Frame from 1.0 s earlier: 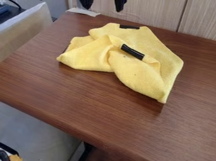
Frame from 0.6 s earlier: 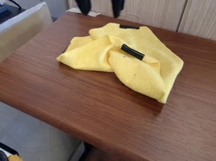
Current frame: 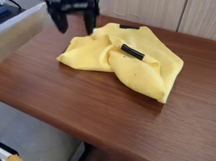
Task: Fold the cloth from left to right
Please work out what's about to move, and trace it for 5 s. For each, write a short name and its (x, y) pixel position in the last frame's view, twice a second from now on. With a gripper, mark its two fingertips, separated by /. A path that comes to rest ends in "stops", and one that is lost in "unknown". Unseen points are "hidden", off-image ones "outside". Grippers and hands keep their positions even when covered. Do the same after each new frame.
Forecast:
yellow cloth with black tape: (127, 56) (127, 56) (127, 56) (125, 56) (122, 55) (126, 55) (136, 55) (143, 56) (142, 58) (142, 60) (141, 60)
black robot gripper: (63, 33)/(89, 35) (57, 47)/(80, 48) (58, 50)/(77, 50) (58, 47)/(71, 46) (56, 40)/(63, 39) (78, 29)/(84, 29) (117, 17)/(124, 16) (149, 11)/(156, 11) (153, 35)/(162, 35) (157, 58)/(168, 59) (150, 48)/(173, 53)

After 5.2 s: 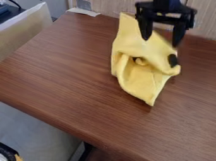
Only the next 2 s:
black robot gripper: (146, 40)/(175, 47) (138, 14)/(171, 18) outside outside outside

